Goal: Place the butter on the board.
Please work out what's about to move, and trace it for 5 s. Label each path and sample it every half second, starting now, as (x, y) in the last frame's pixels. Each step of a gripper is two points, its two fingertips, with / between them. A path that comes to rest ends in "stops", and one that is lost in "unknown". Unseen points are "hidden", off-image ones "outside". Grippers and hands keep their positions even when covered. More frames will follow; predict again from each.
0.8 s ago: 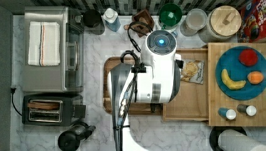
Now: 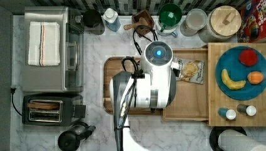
gripper: (149, 79)/(147, 76) (139, 93)/(138, 89) (123, 94)/(123, 91) (121, 96)/(121, 93) (118, 97)/(118, 93) (115, 101)/(116, 98) (116, 106)/(117, 96) (116, 111)/(116, 94) stops

